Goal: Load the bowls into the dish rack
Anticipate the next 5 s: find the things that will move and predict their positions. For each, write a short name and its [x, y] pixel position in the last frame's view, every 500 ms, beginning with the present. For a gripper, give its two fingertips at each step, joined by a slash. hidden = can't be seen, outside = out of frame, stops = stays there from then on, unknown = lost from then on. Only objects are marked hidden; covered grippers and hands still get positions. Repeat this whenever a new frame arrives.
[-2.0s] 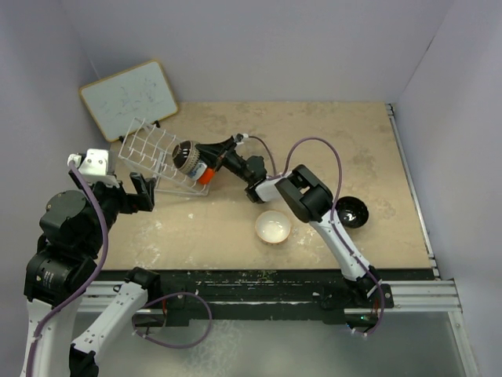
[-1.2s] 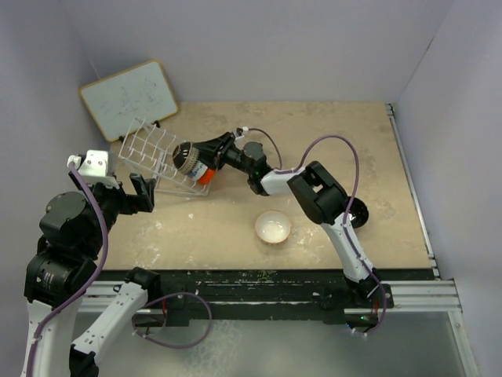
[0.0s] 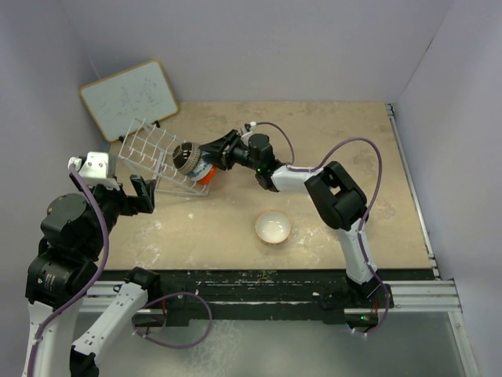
tan bowl with black interior: [351, 212] [351, 212] [351, 212] [351, 212] [351, 212] [351, 211] [325, 188] [248, 141] [188, 128] [176, 133] [170, 140]
robot's left gripper: [117, 176]/[153, 180] [117, 176]/[154, 180] [118, 177]/[154, 181] [120, 179]/[156, 184] [123, 182]/[158, 187] [123, 182]/[158, 187] [124, 182]/[159, 187] [110, 175]/[148, 179] [89, 173]/[130, 177] [90, 175]/[131, 178] [94, 176]/[134, 179]
robot's right gripper: [200, 148]/[203, 156] [210, 152]/[215, 160] [264, 153]/[284, 161] [321, 196]/[339, 203] [332, 206]/[343, 211] [335, 207]/[337, 207] [323, 190]/[323, 190] [249, 133]/[249, 133] [187, 119]/[187, 119] [184, 126]/[184, 126] [177, 134]/[177, 134]

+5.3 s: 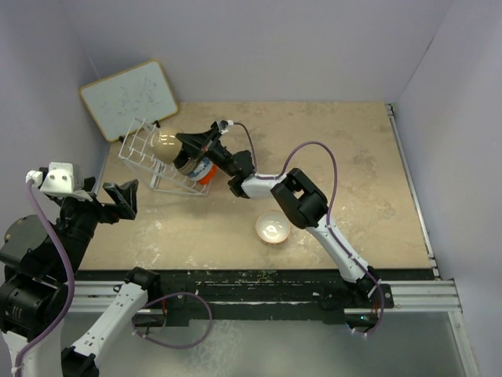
tan bowl with black interior: [166, 145] [170, 149] [175, 147] [176, 149] [177, 152] stops
robot's right gripper: [176, 136]/[176, 136] [179, 140]/[179, 140] [184, 136]/[184, 136] [182, 141]/[182, 141] [183, 143]/[183, 145] [181, 143]/[181, 147] [182, 145]/[183, 150] [187, 147]/[189, 152] [190, 145]/[192, 151] [206, 143]/[215, 149] [243, 214]/[257, 211]

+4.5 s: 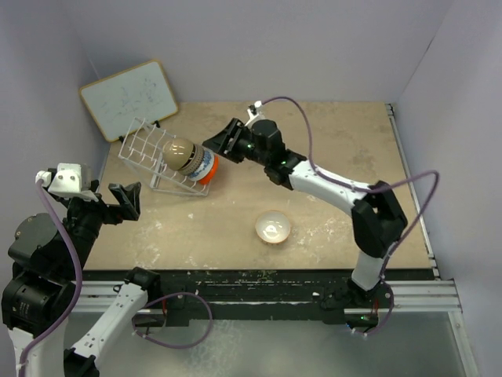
white bowl with dark stripes: [273, 227] [273, 227] [273, 227] [273, 227] [257, 215] [207, 167] [161, 132] [168, 124] [165, 131] [165, 136] [165, 142]
robot's left gripper: [99, 179]/[138, 182] [99, 177]/[138, 180] [100, 177]/[139, 180] [100, 180]/[139, 183] [99, 182]/[138, 184] [86, 180]/[127, 183] [82, 181]/[123, 183] [79, 182]/[121, 183] [85, 182]/[126, 184] stops
robot's right gripper: [205, 143]/[214, 149] [242, 212]/[257, 210] [255, 236]/[267, 231] [258, 232]/[260, 231] [251, 226]/[251, 226] [201, 163]/[201, 163] [167, 132]/[167, 132] [175, 122]/[175, 122] [174, 126]/[174, 126] [169, 135]/[169, 135] [170, 137]/[170, 137]

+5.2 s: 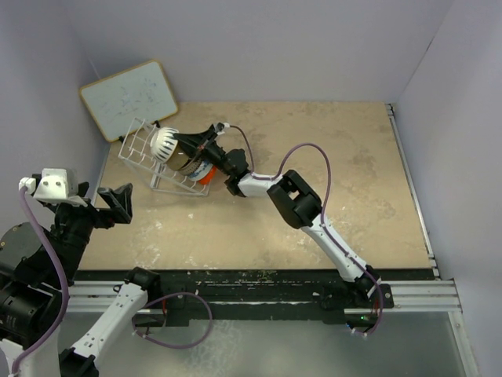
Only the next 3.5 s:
robot's left gripper: [89, 181]/[129, 183] [89, 181]/[130, 183] [90, 181]/[131, 183] [90, 181]/[131, 183] [91, 180]/[131, 183] [95, 180]/[135, 182] [142, 177]/[174, 180] [162, 175]/[191, 171]
robot's right gripper: [172, 137]/[172, 137] [173, 138]/[173, 138] [173, 136]/[172, 140] [174, 138]/[173, 144] [179, 141]/[179, 148] [189, 154]/[189, 160] [199, 145]/[202, 150] [242, 153]/[260, 155]

